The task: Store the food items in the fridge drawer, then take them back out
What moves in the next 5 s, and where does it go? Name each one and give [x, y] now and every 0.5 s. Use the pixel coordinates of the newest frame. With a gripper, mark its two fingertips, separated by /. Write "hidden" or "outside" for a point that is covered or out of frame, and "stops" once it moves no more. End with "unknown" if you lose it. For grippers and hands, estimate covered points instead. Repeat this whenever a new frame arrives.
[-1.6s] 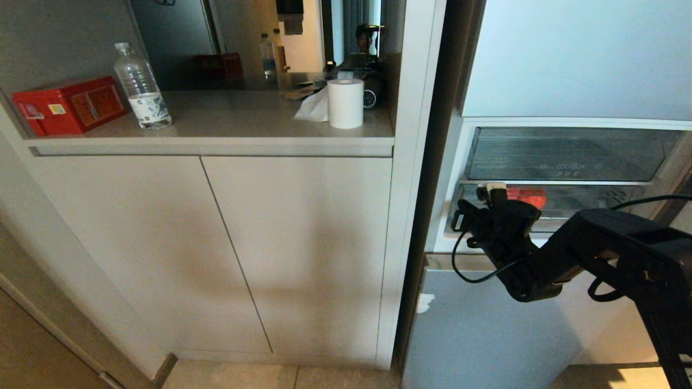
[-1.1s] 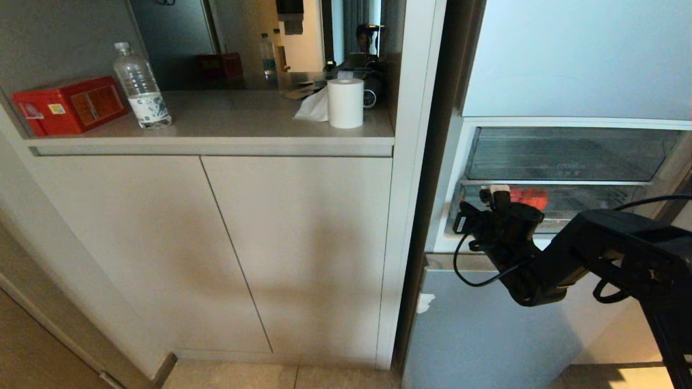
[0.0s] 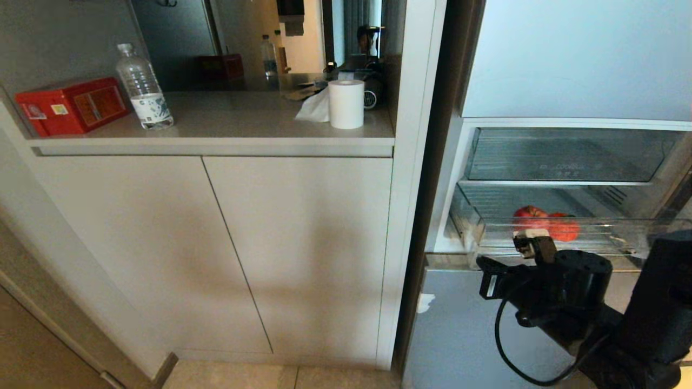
clear plastic fridge drawer: [562, 224] [562, 224] [562, 224] [562, 224] [563, 225] [574, 240] [580, 248] [581, 250] stops
red apple: [530, 221] [528, 220] [528, 219] [528, 219] [528, 221] [544, 240] [552, 250] [554, 252] stops
small orange pumpkin: [562, 227] [561, 227] [560, 227] [560, 227] [562, 228] [580, 248] [589, 256] [590, 257] stops
robot's right gripper: [475, 255]/[478, 255] [487, 252]/[518, 249] [542, 186]/[543, 186] [529, 195]/[530, 195] [522, 207]/[522, 207] [537, 230]/[538, 230] [556, 224]/[557, 224] [564, 237]/[565, 237] [581, 246]/[582, 246] [567, 232]/[568, 232] [553, 230]/[558, 231]

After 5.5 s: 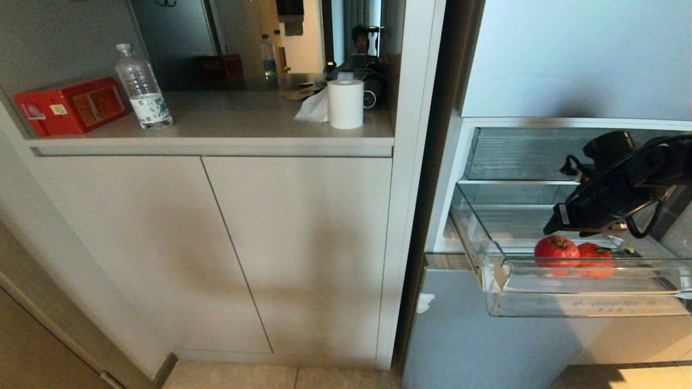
clear plastic fridge drawer: [583, 253] [583, 253] [583, 253] [583, 253] [583, 253] [583, 253] [583, 253] [583, 253] [582, 253] [577, 251] [534, 242]
red apple: [556, 255] [556, 255] [557, 255] [558, 254] [562, 250] [615, 227] [654, 211] hidden hidden hidden hidden
small orange pumpkin: [594, 260] [594, 260] [596, 261] [599, 261] [598, 261] [597, 261] [596, 261] [596, 261] [595, 261] [590, 259] [550, 248]
robot's right gripper: [538, 227]/[571, 229] [527, 231]/[568, 234] [522, 240]/[566, 243] [526, 245]/[559, 248] [532, 239]/[564, 242] [558, 212]/[594, 215] [651, 197]/outside outside outside outside outside

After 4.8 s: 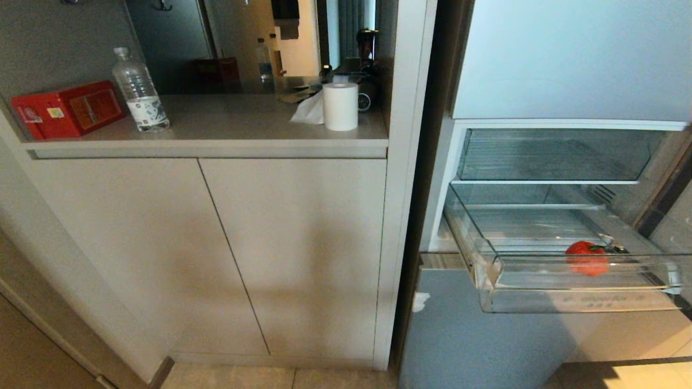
clear plastic fridge drawer: [574, 251] [474, 230] [402, 218] [375, 218] stops
small orange pumpkin: [587, 258] [494, 233] [427, 217] [401, 215] stops

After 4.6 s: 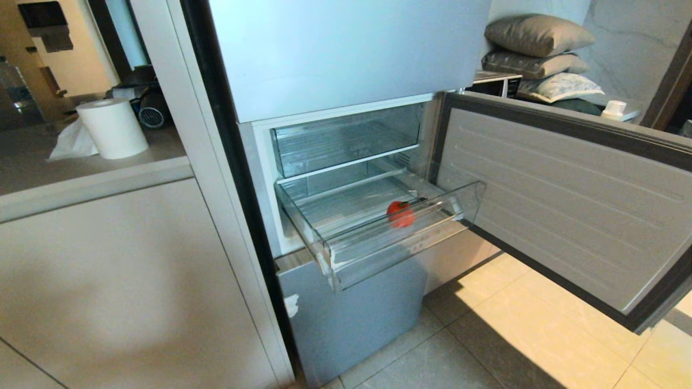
clear plastic fridge drawer: [375, 218] [375, 218] [375, 218] [375, 218] [375, 218] [375, 218] [376, 218] [385, 219] [457, 225] [480, 231] [500, 254]
small orange pumpkin: [401, 215] [401, 215] [401, 215] [401, 215] [401, 215] [401, 215] [402, 215] [410, 216] [477, 227] [498, 233] [520, 254]

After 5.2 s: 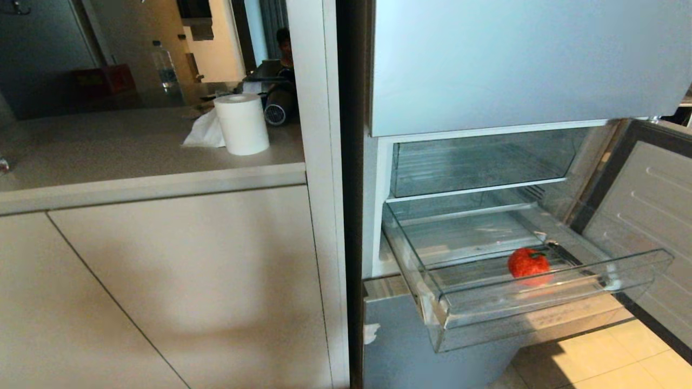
clear plastic fridge drawer: [507, 267] [518, 286] [515, 297] stops
small orange pumpkin: [529, 266] [537, 285] [533, 294] [533, 294] [533, 294] [533, 294] [533, 294] [534, 295] [543, 288] [560, 276] [577, 263]
robot's right gripper: outside outside outside outside [677, 309]/[678, 309] [557, 272]/[590, 274] [514, 270]/[555, 273] [504, 280]/[549, 283] [506, 287]/[544, 289] [509, 281]/[540, 283] [533, 256]/[568, 258]

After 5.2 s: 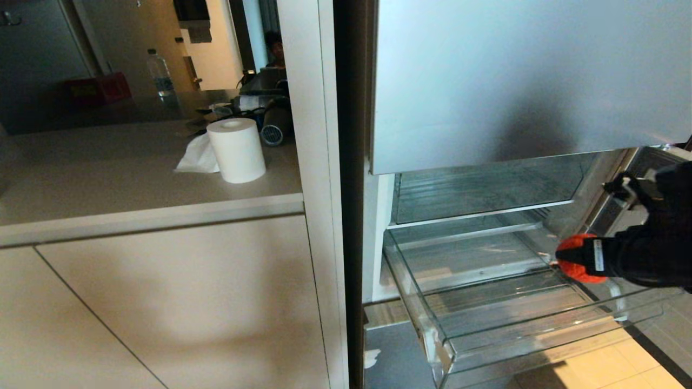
clear plastic fridge drawer: [515, 297] [515, 297] [515, 297] [515, 297] [514, 297] [493, 293] [402, 280] [324, 282] [289, 285] stops
robot's right gripper: [554, 249]/[592, 250] [670, 258]/outside outside outside outside outside outside outside outside outside outside

